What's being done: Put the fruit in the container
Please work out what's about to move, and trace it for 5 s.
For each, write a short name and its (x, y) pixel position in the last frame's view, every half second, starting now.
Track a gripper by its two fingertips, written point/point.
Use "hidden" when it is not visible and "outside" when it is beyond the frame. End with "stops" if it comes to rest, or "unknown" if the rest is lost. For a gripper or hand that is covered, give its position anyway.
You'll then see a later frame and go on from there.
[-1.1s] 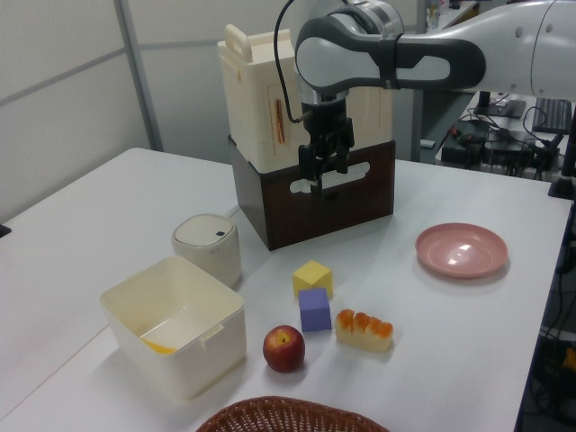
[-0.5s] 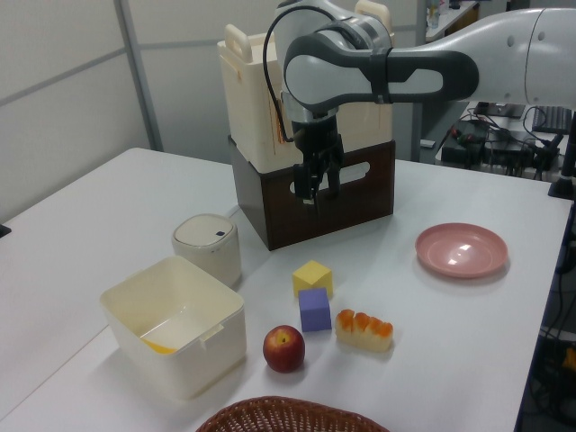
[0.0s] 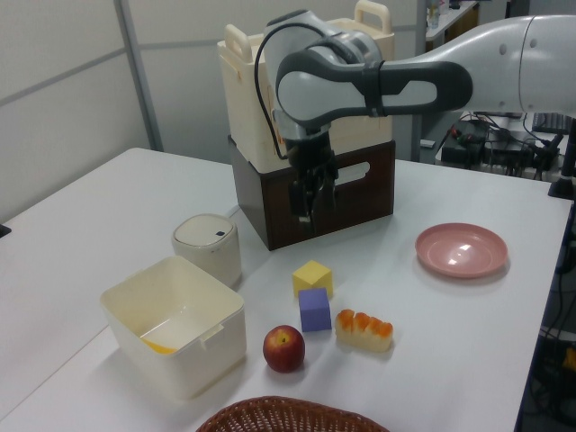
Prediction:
red apple: (284, 348) (284, 348) (284, 348) (284, 348) (282, 347) (281, 331) (273, 287) (239, 269) (215, 272) (203, 290) (195, 323)
yellow banana: (162, 350) (162, 350) (162, 350) (162, 350) (162, 350) (162, 350) (162, 350) (160, 350) (155, 351) (156, 348) (158, 326)
gripper: (330, 208)/(311, 231) (320, 248)/(299, 274) (305, 298)/(285, 328) (300, 329)/(279, 361) (293, 333)/(274, 361) (292, 319)/(273, 347) (289, 274)/(266, 298) (259, 261)/(228, 279) (232, 261)/(198, 276) (225, 267)/(184, 284) (235, 256)/(196, 274)

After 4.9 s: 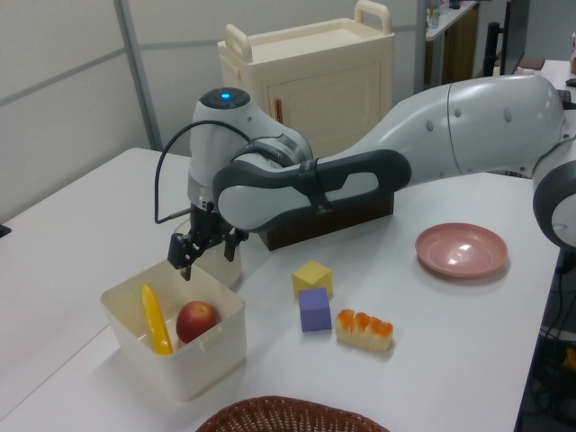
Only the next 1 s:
red apple: (197, 323) (185, 322) (184, 322)
yellow banana: (157, 323) (161, 338) (162, 340)
gripper: (228, 259)/(187, 276) (285, 234)/(257, 260) (306, 217)/(281, 242)

